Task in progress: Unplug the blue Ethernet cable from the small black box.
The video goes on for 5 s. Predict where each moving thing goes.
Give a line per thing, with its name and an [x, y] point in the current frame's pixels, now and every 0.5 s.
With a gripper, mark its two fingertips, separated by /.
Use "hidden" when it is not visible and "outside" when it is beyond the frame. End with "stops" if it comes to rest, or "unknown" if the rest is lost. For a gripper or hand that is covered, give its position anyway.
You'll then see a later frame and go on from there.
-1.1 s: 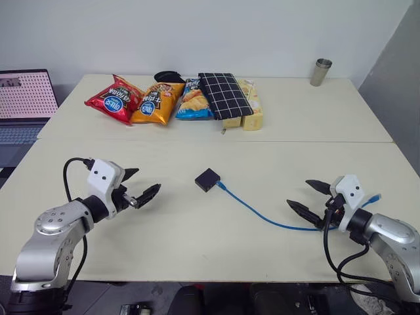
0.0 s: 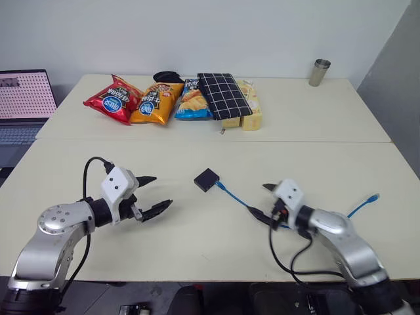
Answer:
small black box: [207, 180] [203, 180] [212, 178] [213, 176] [207, 177] [202, 178] [205, 179] [211, 190] [211, 194] [211, 196] [211, 198]
blue Ethernet cable: [299, 228] [296, 228] [302, 228] [305, 222] [302, 210] [300, 200] [303, 199] [308, 210] [310, 214] [310, 216] [309, 218]
left gripper: [157, 178]/[173, 200] [164, 176]/[178, 199] [171, 173]/[185, 191] [182, 169]/[193, 183] [193, 173]/[199, 183] [203, 176]/[205, 183] [206, 177]/[207, 184] [211, 188]/[211, 196] [211, 192]/[211, 199] [211, 193]/[211, 200] [211, 195]/[211, 202]
right gripper: [262, 185]/[246, 207] [232, 180]/[219, 197] [236, 182]/[231, 188] [237, 178]/[235, 180] [232, 174]/[231, 176] [228, 171]/[227, 177] [227, 175]/[226, 196] [230, 180]/[224, 201] [229, 182]/[223, 200] [225, 183]/[220, 202] [223, 189]/[220, 199]

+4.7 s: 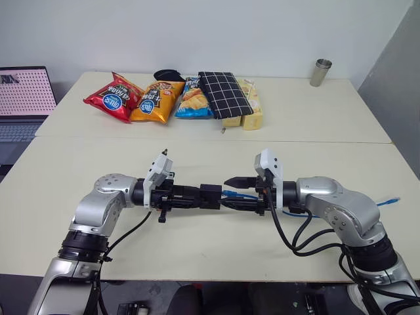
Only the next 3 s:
small black box: [211, 197] [211, 198] [207, 194] [204, 191] [191, 166] [171, 149] [162, 149]
blue Ethernet cable: [310, 217] [308, 219] [324, 219] [339, 220] [345, 220] stops
left gripper: [211, 194]/[211, 201] [211, 196]/[211, 203] [208, 192]/[208, 199] [205, 188]/[206, 195] [191, 164]/[194, 170] [169, 149]/[174, 153] [156, 150]/[168, 153]
right gripper: [224, 182]/[219, 201] [223, 193]/[222, 198] [249, 181]/[247, 186] [274, 169]/[272, 173] [273, 160]/[267, 172] [255, 162]/[247, 181] [248, 165]/[240, 186]

